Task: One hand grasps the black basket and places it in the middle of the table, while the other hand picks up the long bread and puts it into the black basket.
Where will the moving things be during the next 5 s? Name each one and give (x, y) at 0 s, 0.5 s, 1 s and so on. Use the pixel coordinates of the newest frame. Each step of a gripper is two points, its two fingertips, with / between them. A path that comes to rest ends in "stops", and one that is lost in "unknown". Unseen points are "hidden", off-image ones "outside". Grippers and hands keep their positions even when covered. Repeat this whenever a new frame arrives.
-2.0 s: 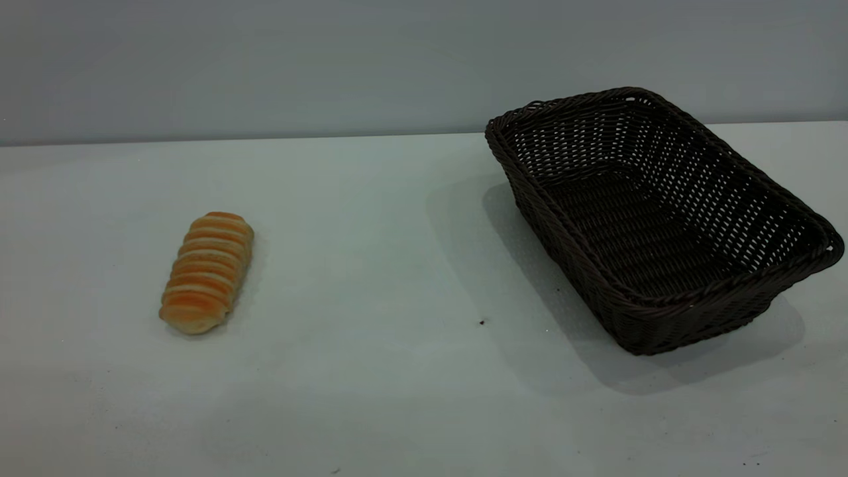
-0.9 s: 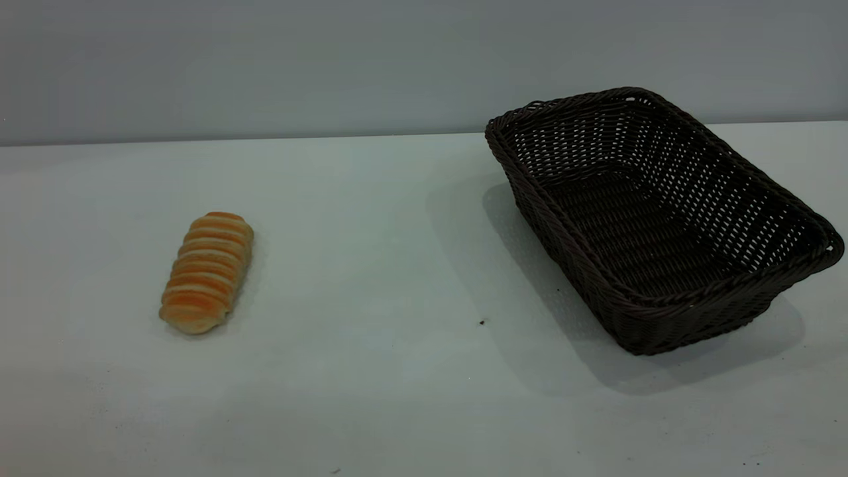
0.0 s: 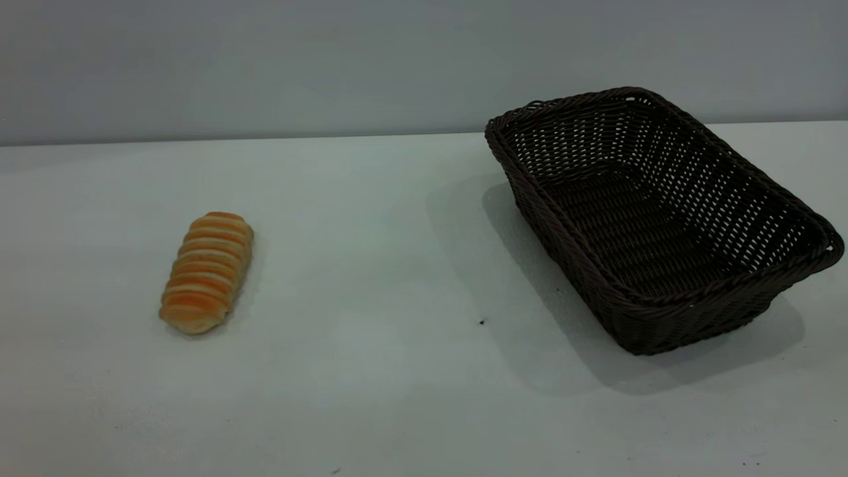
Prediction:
black wicker basket: (659, 219) (659, 219) (659, 219) (621, 213) (557, 203) (494, 194) (457, 226) (452, 244) stops
robot's left gripper: outside outside outside outside outside outside outside outside outside/(47, 173) (124, 217)/(177, 215) (181, 257)/(227, 262)
robot's right gripper: outside (842, 179)/outside (708, 248)/(771, 294) (698, 281)/(744, 333) (720, 307)/(726, 316) (639, 210)/(647, 216) (576, 240)/(584, 243) (590, 236)/(622, 242) outside outside outside

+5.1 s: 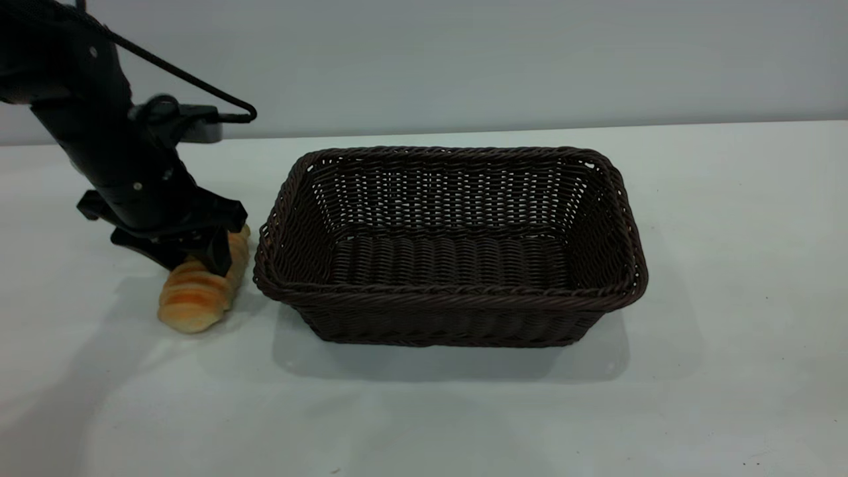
long ridged bread: (205, 272) (181, 273) (211, 78) (295, 142) (379, 206) (427, 241) stops
robot's left gripper: (180, 264)/(223, 269) (182, 263)/(188, 264) (206, 69)/(213, 71) (420, 184)/(425, 186) (392, 191)/(436, 216) outside outside outside outside outside outside

